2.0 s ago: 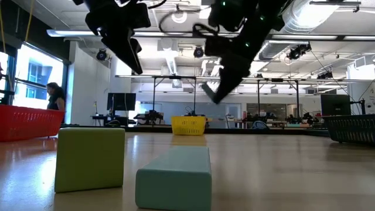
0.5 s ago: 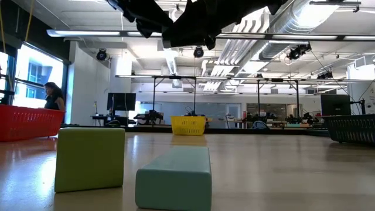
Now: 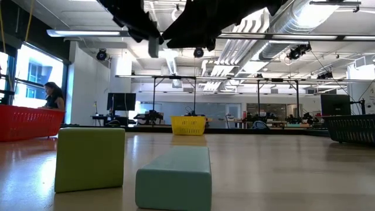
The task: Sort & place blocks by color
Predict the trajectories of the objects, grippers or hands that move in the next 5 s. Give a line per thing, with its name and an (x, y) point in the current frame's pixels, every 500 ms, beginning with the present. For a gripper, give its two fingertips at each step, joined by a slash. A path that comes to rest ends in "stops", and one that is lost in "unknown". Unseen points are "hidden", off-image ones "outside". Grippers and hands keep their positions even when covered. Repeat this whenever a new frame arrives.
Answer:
pale teal rectangular block: (154, 45) (104, 56) (41, 66) (25, 68) (19, 80) (11, 88) hidden hidden hidden hidden hidden
robot's left gripper: (164, 42)/(161, 38) (113, 59)/(112, 55) (50, 69)/(50, 68) (31, 71)/(31, 70) (32, 81)/(29, 82) (6, 101)/(1, 103) (10, 106)/(1, 108) (19, 97)/(6, 98) (41, 82)/(18, 79) (22, 78)/outside outside
robot's right gripper: (163, 39)/(167, 46) (165, 43)/(169, 50) (167, 46)/(171, 53) (167, 47)/(172, 54) (170, 51)/(174, 58) stops

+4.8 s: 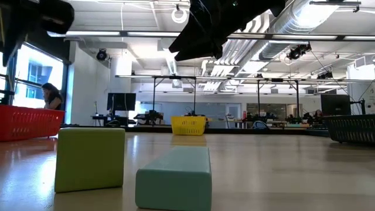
orange block: hidden hidden hidden hidden hidden hidden (40, 118) (109, 81) (144, 55) (167, 37) (173, 30)
robot's left gripper: (5, 69)/outside outside outside outside outside outside (55, 121)/(36, 125) (121, 84)/(113, 88) (162, 52)/(159, 53) (174, 38)/(173, 38) (182, 28)/(182, 26)
robot's right gripper: (170, 52)/(175, 59) (170, 52)/(175, 59) (171, 54)/(177, 61) (172, 55)/(177, 62) (172, 55)/(177, 62) (172, 42)/(176, 53) (177, 15)/(179, 31) (183, 7)/(182, 21) (181, 15)/(181, 24) (180, 21)/(181, 26) (178, 19)/(179, 23)

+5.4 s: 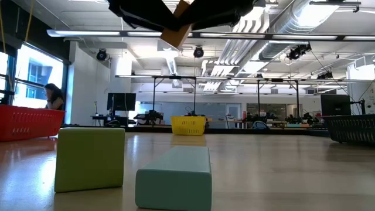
orange block: (179, 25) (219, 57) (259, 90) (304, 95) (351, 93) (363, 86) (374, 81) (368, 90) (373, 100) (366, 119) (366, 119)
robot's left gripper: (182, 35)/(184, 32) (165, 56)/(168, 58) (164, 60)/(164, 61) (161, 62)/(162, 63) (161, 62)/(162, 64) (161, 62)/(161, 64) (161, 63)/(161, 64) (157, 68)/(155, 65) (131, 79)/(119, 79) (89, 74)/(69, 72) (20, 63)/outside
robot's right gripper: (179, 24)/(181, 28) (204, 59)/(207, 61) (251, 92)/(256, 91) (298, 91)/(304, 88) (347, 90)/(353, 85) (360, 91)/(365, 85) outside outside outside outside (319, 89)/(331, 87)

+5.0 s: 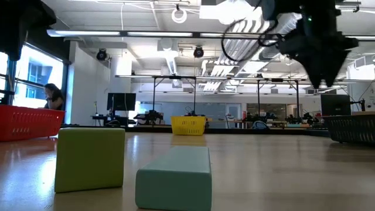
yellow block: hidden hidden hidden hidden hidden hidden hidden hidden (62, 75) (117, 72) (142, 71)
robot's left gripper: (20, 63)/outside outside outside outside outside outside outside outside (76, 78)/(78, 77) (133, 77)/(135, 77) (167, 75)/(170, 74)
robot's right gripper: (319, 89)/(331, 87) (265, 72)/(276, 75) (263, 72)/(274, 75) (263, 72)/(273, 74) (263, 72)/(274, 74) (263, 72)/(273, 75) (262, 71)/(272, 74) (257, 67)/(267, 71) (249, 59)/(259, 66) (248, 65)/(257, 72) (243, 61)/(252, 69)

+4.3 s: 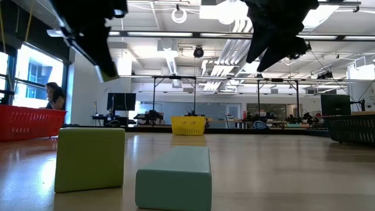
yellow block: (107, 72) (132, 71) (157, 71) (174, 76) (180, 89) (179, 107) hidden hidden hidden hidden hidden
robot's left gripper: (111, 76)/(114, 76) (156, 75)/(159, 76) (174, 73)/(177, 72) (177, 61)/(180, 59) (181, 84)/(184, 83) (179, 108)/(182, 107) (177, 105)/(182, 104) (168, 81)/(173, 78) (148, 63)/(150, 56) (110, 61)/(104, 48) (73, 42)/(55, 22)
robot's right gripper: (248, 64)/(258, 71) (244, 62)/(254, 70) (240, 60)/(250, 67) (235, 56)/(246, 65) (235, 56)/(246, 65) (235, 56)/(246, 64) (230, 52)/(240, 61) (204, 47)/(212, 61) (187, 14)/(188, 36) outside outside

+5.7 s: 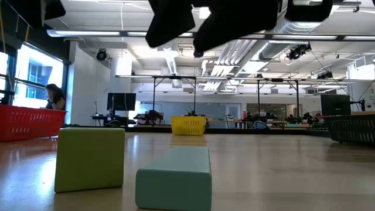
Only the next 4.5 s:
pale teal rectangular block: (177, 178) (177, 178) (177, 178) (168, 178) (168, 175) (176, 170) (200, 149) (171, 101) (139, 60) (134, 54)
robot's left gripper: (42, 30)/(17, 1) (48, 31)/(26, 4) (50, 31)/(28, 5) (50, 31)/(29, 5) (50, 31)/(28, 6) (51, 31)/(26, 6) (62, 33)/(42, 12) (66, 59)/(56, 50) (89, 70)/(88, 55) (114, 59)/(116, 39)
robot's right gripper: (195, 47)/(154, 44) (215, 113)/(162, 99) (213, 146)/(158, 126) (209, 178)/(157, 158) (221, 188)/(182, 177) (223, 194)/(200, 185) (227, 154)/(213, 148) (177, 101)/(173, 95) (147, 69)/(149, 64) (137, 56)/(139, 51)

